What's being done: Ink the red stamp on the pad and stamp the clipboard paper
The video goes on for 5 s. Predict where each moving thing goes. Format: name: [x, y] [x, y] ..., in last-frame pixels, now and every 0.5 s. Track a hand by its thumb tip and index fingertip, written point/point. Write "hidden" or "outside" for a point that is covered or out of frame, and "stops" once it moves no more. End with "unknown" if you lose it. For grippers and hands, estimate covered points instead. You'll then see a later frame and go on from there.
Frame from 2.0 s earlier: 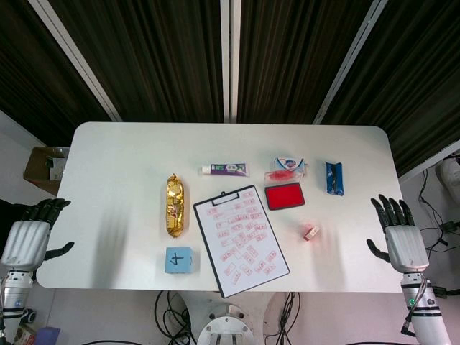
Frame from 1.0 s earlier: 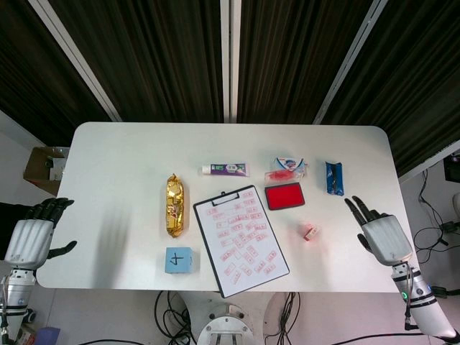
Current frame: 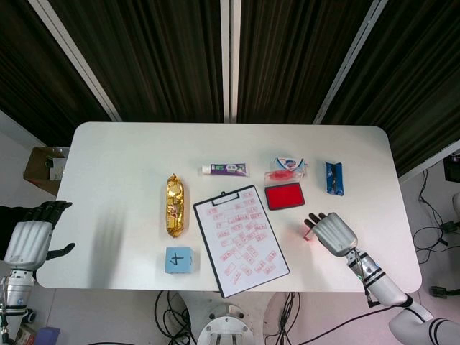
small red and white stamp: [311, 233] [311, 233] [309, 233] [308, 233] [304, 226] [297, 210] [290, 199] [287, 195] [286, 194] [286, 193] [282, 197]
right robot hand: [314, 235]/[305, 221] [311, 236]/[301, 222] [310, 236]/[300, 222] [309, 235]/[301, 224] [305, 229]/[299, 219] [297, 214]/[292, 205] [291, 203]/[285, 194] [287, 199]/[281, 189] [287, 198]/[281, 188] [287, 197]/[280, 187] [283, 200]/[276, 190]

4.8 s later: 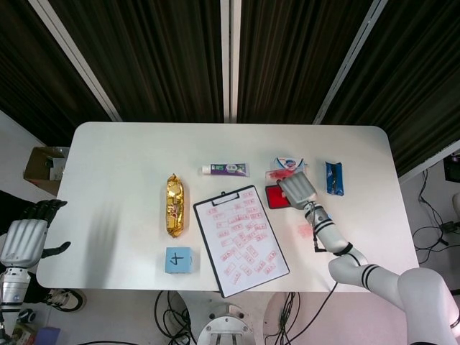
small red and white stamp: [286, 193] [276, 201] [266, 213] [261, 235] [264, 244] [262, 245] [262, 246] [263, 245] [262, 241] [274, 233] [295, 229]
right robot hand: [287, 197]/[280, 187] [277, 205]/[270, 196] [267, 216]/[260, 207] [263, 237]/[252, 227] [265, 245]/[254, 236] [264, 247]/[254, 238] [264, 247]/[254, 238] [264, 247]/[255, 238] [264, 244]/[256, 235] [276, 237]/[270, 228] [297, 232]/[292, 224]

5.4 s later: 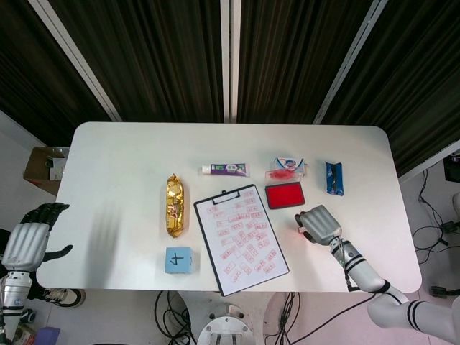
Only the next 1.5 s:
right robot hand: [304, 233]/[299, 224] [304, 233]/[297, 223] [308, 235]/[295, 216] [315, 236]/[295, 206]

